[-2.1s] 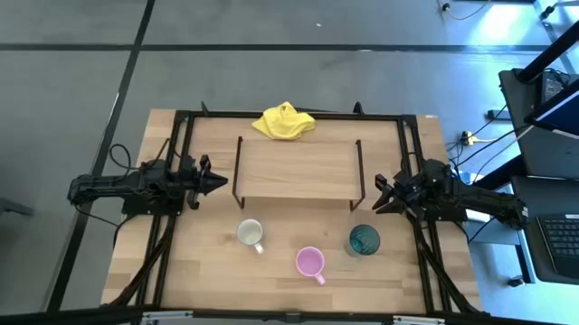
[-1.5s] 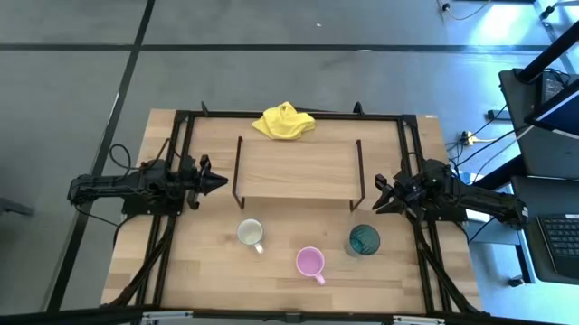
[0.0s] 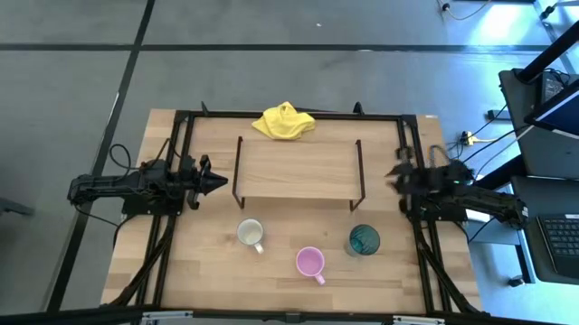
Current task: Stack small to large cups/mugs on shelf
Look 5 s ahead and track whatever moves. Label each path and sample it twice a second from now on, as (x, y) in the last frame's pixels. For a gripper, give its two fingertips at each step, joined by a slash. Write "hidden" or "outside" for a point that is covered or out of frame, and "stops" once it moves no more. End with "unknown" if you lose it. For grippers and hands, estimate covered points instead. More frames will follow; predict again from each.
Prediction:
robot's right gripper: (388, 178)/(388, 172) (421, 159)/(420, 151) (418, 214)/(414, 211) (365, 197)/(363, 192) (336, 158)/(337, 151) (354, 141)/(355, 134) (369, 205)/(370, 200) (383, 225)/(386, 222) (367, 228)/(376, 222) (367, 233)/(376, 227) (370, 235)/(378, 229)

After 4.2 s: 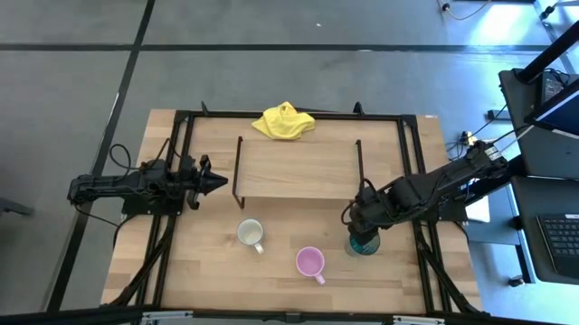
teal textured tumbler: (363, 241) (363, 241) (363, 241) (357, 240) (348, 211) (338, 176) (332, 156) stops
robot's right gripper: (367, 231)/(376, 225) (371, 236)/(380, 229) (371, 234)/(377, 230) (366, 233)/(367, 232) (362, 199)/(363, 198) (344, 156)/(345, 155) (348, 138)/(349, 137) (348, 154)/(349, 153) (347, 146)/(348, 145) stops

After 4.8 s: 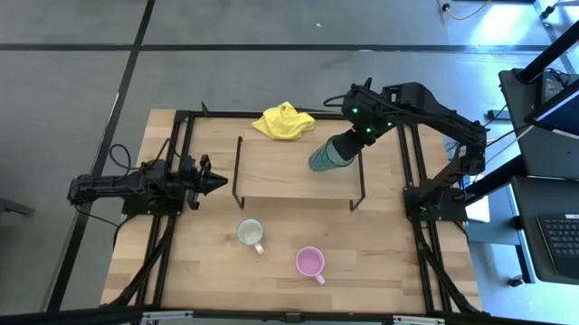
teal textured tumbler: (332, 153) (336, 156) (339, 154) (348, 152) (358, 160) (348, 159) (336, 156) (336, 156) (339, 157) stops
robot's right gripper: (346, 146)/(347, 146) (347, 144)/(348, 143) (350, 130)/(350, 128) (364, 136)/(364, 134) (371, 150)/(372, 148) (358, 143)/(359, 142) (345, 143)/(345, 142) (346, 143)/(346, 142) (352, 146)/(353, 145) stops

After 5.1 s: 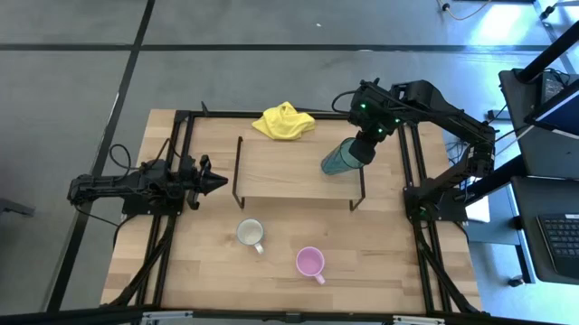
robot's left gripper: (228, 180)/(227, 182) (227, 179)/(226, 180) (198, 148)/(196, 149) (227, 150)/(227, 152) (277, 145)/(277, 147) (303, 157)/(303, 158) (312, 158)/(312, 159) (327, 159)/(327, 160) (324, 159)/(324, 161) (325, 169)/(325, 170) (327, 168)/(327, 168)

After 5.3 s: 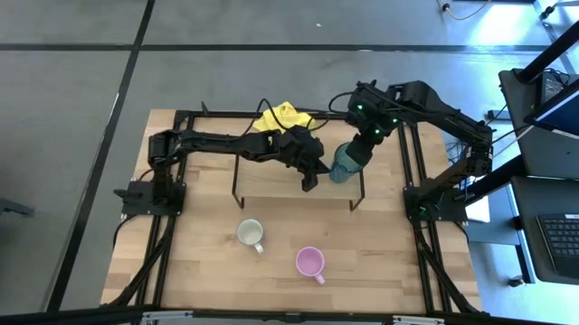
robot's left gripper: (329, 171)/(329, 171) (330, 169)/(330, 170) (327, 171)/(327, 172) (319, 172)/(319, 173) (310, 160)/(310, 160) (313, 161)/(313, 162) (316, 161)/(316, 161) (314, 160)/(314, 160) (294, 182)/(294, 182) (255, 219)/(255, 220) (265, 224)/(265, 225)
robot's right gripper: (353, 151)/(354, 150) (351, 151)/(353, 148) (354, 148)/(356, 144) (360, 124)/(362, 119) (383, 134)/(386, 131) (381, 157)/(381, 157) (363, 166)/(363, 166) (368, 167)/(368, 167) (381, 147)/(381, 146) (363, 150)/(363, 149) (367, 128)/(367, 126)

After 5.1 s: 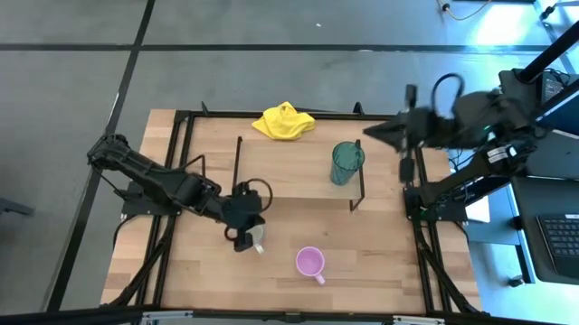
robot's left gripper: (265, 223)/(265, 224) (255, 229)/(255, 229) (252, 238)/(252, 238) (264, 246)/(264, 247) (267, 247)/(266, 248) (260, 245)/(260, 246) (237, 237)/(237, 238) (238, 238)/(238, 238) (238, 241)/(238, 242) (247, 237)/(246, 238) (242, 240)/(241, 241)
robot's right gripper: (362, 134)/(362, 133) (351, 178)/(351, 177) (360, 212)/(359, 211) (397, 220)/(396, 219) (455, 160)/(453, 157) (451, 181)/(448, 179) (410, 206)/(409, 204) (406, 194)/(404, 193) stops

